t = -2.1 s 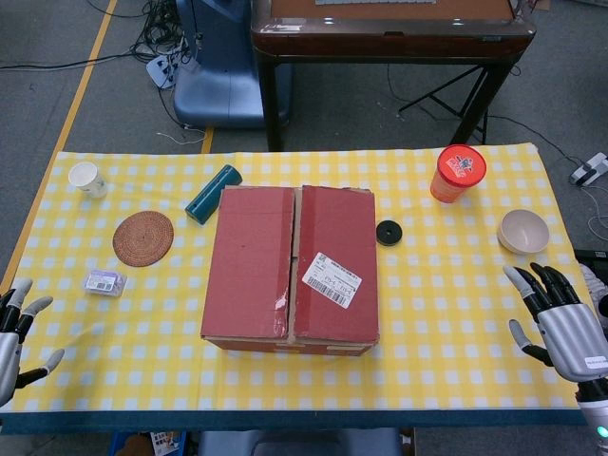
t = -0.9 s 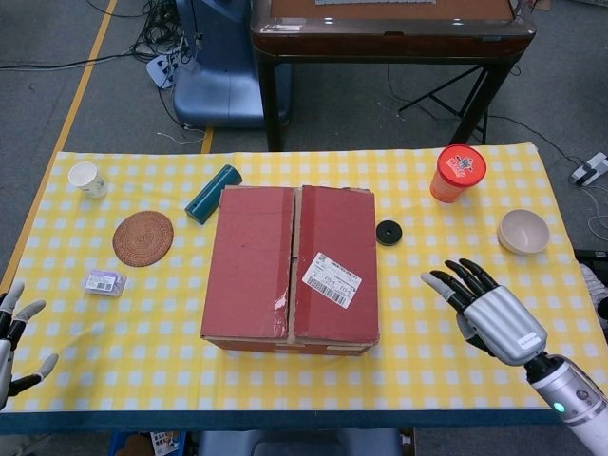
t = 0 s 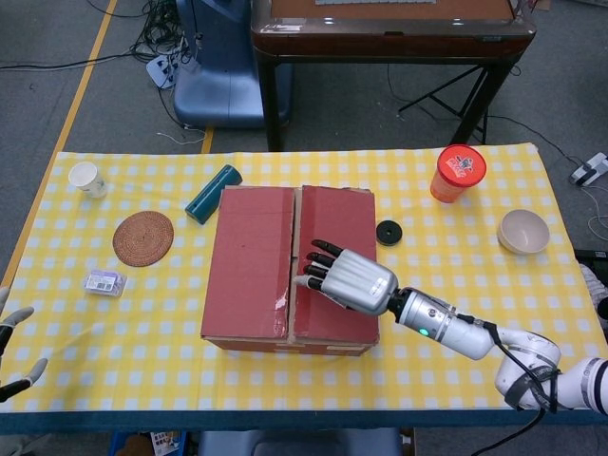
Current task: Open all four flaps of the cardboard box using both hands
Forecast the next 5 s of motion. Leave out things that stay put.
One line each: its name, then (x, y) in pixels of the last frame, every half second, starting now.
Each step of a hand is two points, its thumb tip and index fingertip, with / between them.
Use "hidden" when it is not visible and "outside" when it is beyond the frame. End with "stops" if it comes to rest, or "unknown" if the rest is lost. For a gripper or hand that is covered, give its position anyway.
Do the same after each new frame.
red cardboard box: (291, 270) (291, 270) (291, 270) (294, 269) (301, 268) (308, 267) (332, 266) (323, 272) stops
left robot hand: (46, 360)/(32, 310) (42, 360)/(28, 310) (40, 359)/(26, 309) (45, 354)/(32, 305) (51, 350)/(40, 300) (58, 347)/(48, 297) (74, 341)/(68, 291) (109, 325)/(111, 275) (185, 318)/(204, 275) (243, 325)/(272, 289) (280, 325)/(309, 294)
right robot hand: (328, 296)/(295, 279) (313, 293)/(275, 272) (310, 293)/(275, 277) (329, 286)/(291, 267) (354, 279)/(315, 255) (405, 275)/(364, 244) (450, 284)/(409, 249) (449, 293)/(409, 259) (447, 309)/(408, 275) (453, 308)/(417, 274) (454, 304)/(419, 269)

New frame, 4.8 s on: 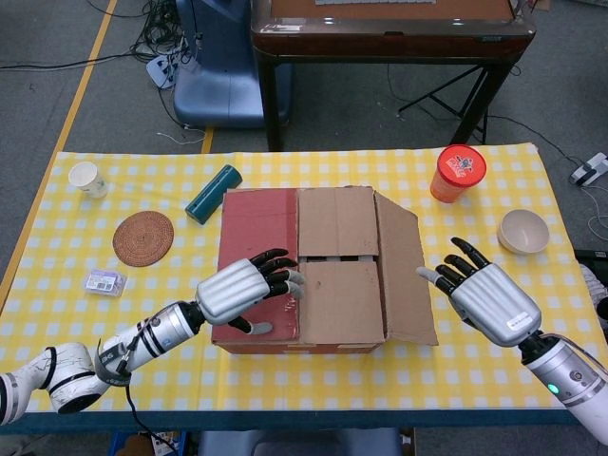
red cardboard box: (323, 272) (323, 272) (323, 272) (322, 272) (319, 272) (314, 271) (294, 268) (278, 272) (295, 274) stops
left robot hand: (271, 327)/(301, 295) (293, 325)/(318, 292) (309, 329)/(319, 289) (305, 327)/(309, 289) (291, 319)/(291, 283) (271, 293)/(264, 256) (232, 264)/(217, 230) (187, 244)/(167, 218) (177, 246)/(165, 208) (146, 262)/(134, 222) (136, 275)/(124, 234)
right robot hand: (453, 305)/(418, 271) (456, 301)/(421, 267) (459, 297)/(425, 265) (462, 297)/(428, 265) (461, 298)/(427, 265) (460, 299)/(425, 265) (458, 298)/(422, 265) (452, 298)/(417, 265) (429, 294)/(397, 261) (396, 282)/(361, 238) (364, 271)/(327, 224)

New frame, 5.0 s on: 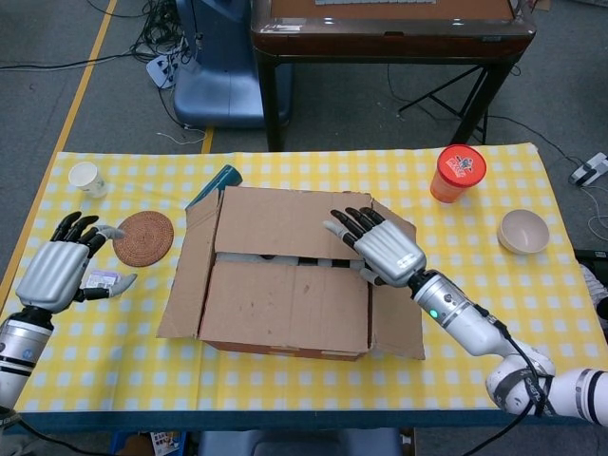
red cardboard box: (295, 274) (295, 274) (295, 274) (295, 274) (295, 267) (295, 254) (295, 257) (295, 270) stops
left robot hand: (136, 276)/(123, 235) (129, 278)/(118, 240) (125, 281)/(114, 242) (122, 283)/(111, 244) (117, 286)/(108, 247) (112, 287)/(104, 248) (116, 287)/(109, 248) (122, 286)/(115, 247) (118, 286)/(108, 249) stops
right robot hand: (362, 271)/(325, 223) (345, 266)/(309, 218) (343, 254)/(303, 199) (348, 230)/(307, 164) (348, 191)/(317, 124) (353, 163)/(332, 99) (371, 177)/(349, 115) (378, 229)/(351, 178) (369, 276)/(344, 250) (365, 276)/(339, 260) (363, 274)/(342, 263)

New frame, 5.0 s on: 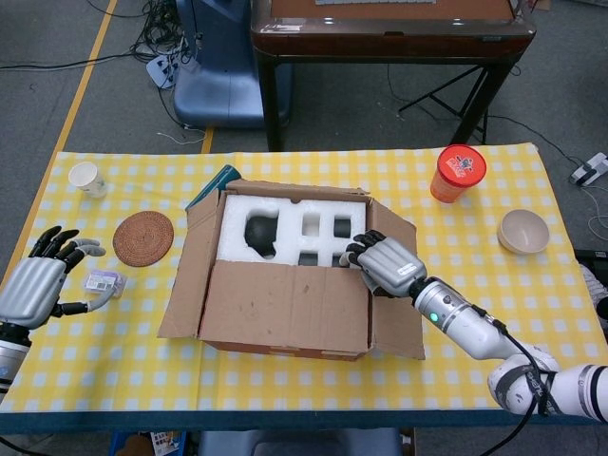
red cardboard box: (295, 271) (295, 271) (293, 272) (293, 273) (293, 273) (293, 273) (292, 275) (291, 277) (290, 282) (289, 294) (289, 304)
left robot hand: (114, 288)/(105, 252) (113, 287)/(104, 251) (116, 287)/(107, 250) (121, 287)/(112, 250) (126, 288)/(117, 251) (128, 290)/(119, 253) (127, 291)/(118, 254) (128, 291)/(119, 254) (128, 291)/(119, 253) (125, 291)/(116, 252) (115, 290)/(105, 252)
right robot hand: (363, 274)/(342, 263) (361, 275)/(342, 266) (361, 275)/(341, 266) (365, 283)/(338, 274) (367, 315)/(331, 289) (376, 365)/(333, 304) (376, 403)/(325, 344) (386, 419)/(331, 362) (394, 435)/(334, 374) (398, 442)/(334, 372) (405, 401)/(353, 335)

